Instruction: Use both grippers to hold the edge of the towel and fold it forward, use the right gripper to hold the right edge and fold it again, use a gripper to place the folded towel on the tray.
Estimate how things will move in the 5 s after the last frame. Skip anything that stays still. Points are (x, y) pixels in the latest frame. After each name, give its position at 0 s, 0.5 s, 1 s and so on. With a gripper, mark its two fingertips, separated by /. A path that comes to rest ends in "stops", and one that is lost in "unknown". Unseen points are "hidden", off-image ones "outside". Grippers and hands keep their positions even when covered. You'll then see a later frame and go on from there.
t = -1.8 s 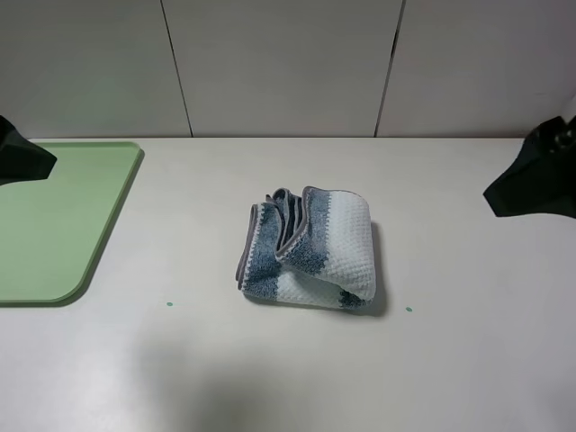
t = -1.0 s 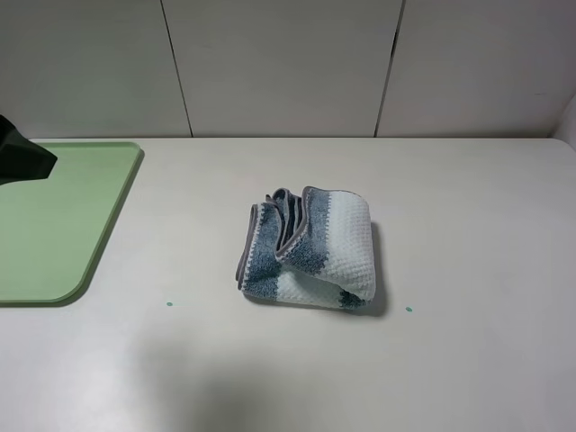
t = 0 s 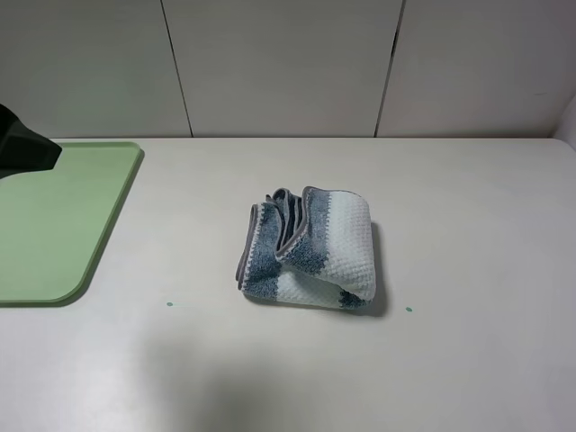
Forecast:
left gripper: (0, 166)/(59, 158) (0, 163)/(60, 155) (0, 157)/(63, 150) (0, 150)/(66, 144) (0, 144)/(69, 137) (0, 142)/(69, 136) (0, 142)/(69, 136) (0, 142)/(69, 136) (0, 141)/(70, 135) (0, 134)/(75, 128) (4, 119)/(95, 116)

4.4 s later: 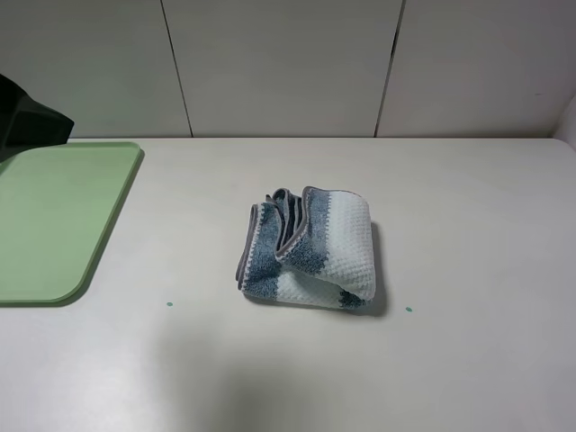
left gripper: (0, 139)/(71, 132) (0, 121)/(85, 116) (66, 127)/(158, 128) (153, 143)/(240, 143) (209, 176)/(292, 172) (232, 210)/(309, 202) (242, 231)/(315, 223) (234, 243)/(306, 239) (228, 250)/(299, 248) (235, 253)/(300, 251) (247, 250)/(290, 249)

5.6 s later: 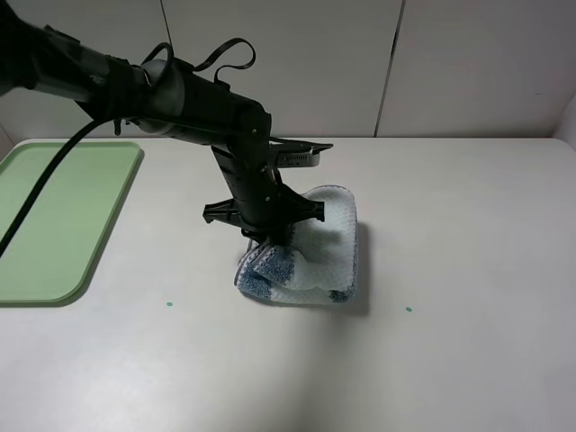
blue and white towel: (300, 247) (267, 239) (234, 232) (196, 219) (136, 194) (82, 179) (41, 170) (25, 185) (32, 192) (31, 196) (30, 201)
left gripper: (262, 246)/(276, 247) (236, 227)/(250, 229) (210, 209)/(224, 211) (179, 188)/(192, 189) (121, 163)/(135, 164) (65, 148)/(79, 149) (17, 143)/(31, 144) (1, 164)/(16, 165) (0, 181)/(27, 181) outside outside

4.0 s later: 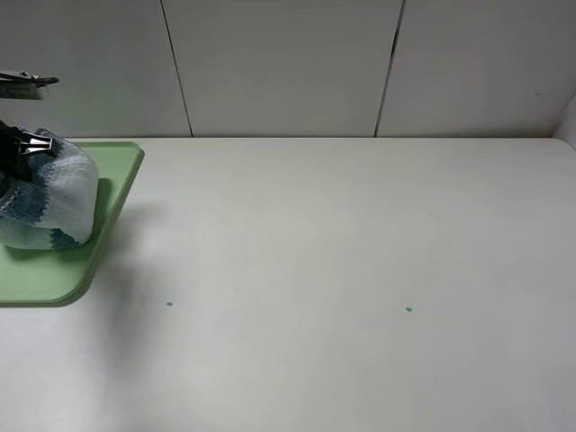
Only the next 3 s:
blue and white towel: (32, 192) (31, 196) (30, 201) stops

